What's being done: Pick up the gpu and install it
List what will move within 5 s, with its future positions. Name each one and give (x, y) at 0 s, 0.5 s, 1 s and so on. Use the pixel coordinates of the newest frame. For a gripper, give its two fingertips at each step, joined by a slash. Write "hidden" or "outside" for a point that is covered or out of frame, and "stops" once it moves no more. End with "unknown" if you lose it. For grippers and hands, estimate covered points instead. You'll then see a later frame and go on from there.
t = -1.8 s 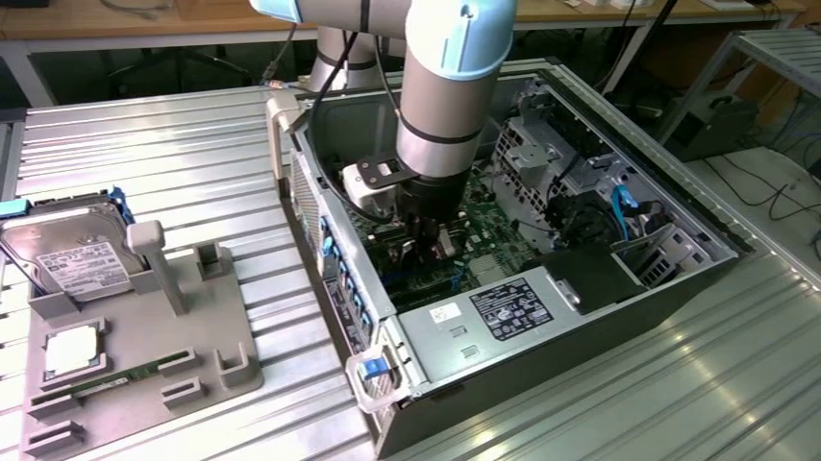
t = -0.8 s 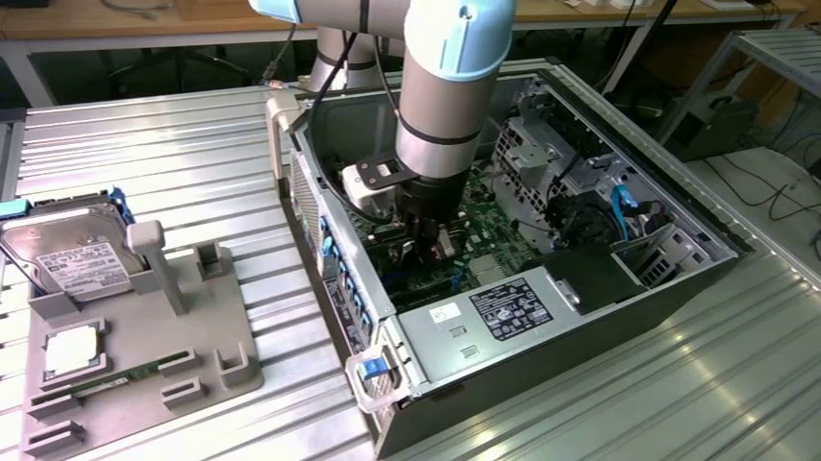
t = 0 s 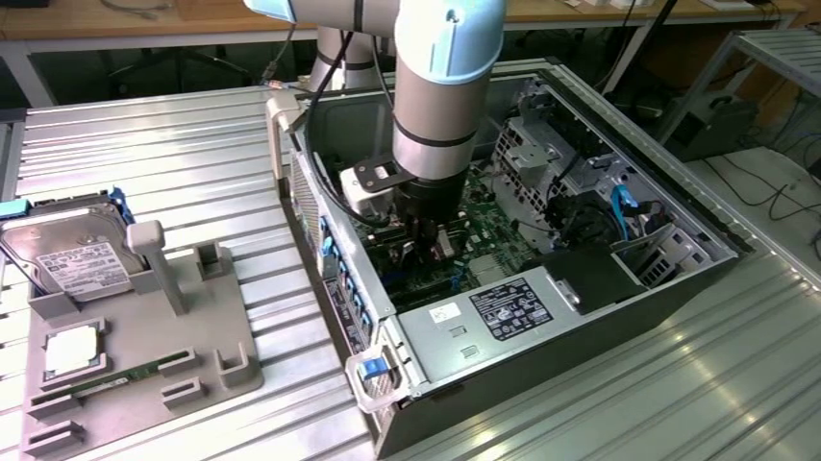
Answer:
gripper: (415, 253)/(421, 264) (414, 254)/(420, 265) (414, 254)/(420, 265) (414, 250)/(422, 265) (416, 240)/(425, 256) (419, 229)/(428, 245) (423, 216)/(432, 232) (425, 213)/(432, 225) (428, 219)/(429, 220) (419, 222)/(420, 222) (408, 225)/(408, 226)

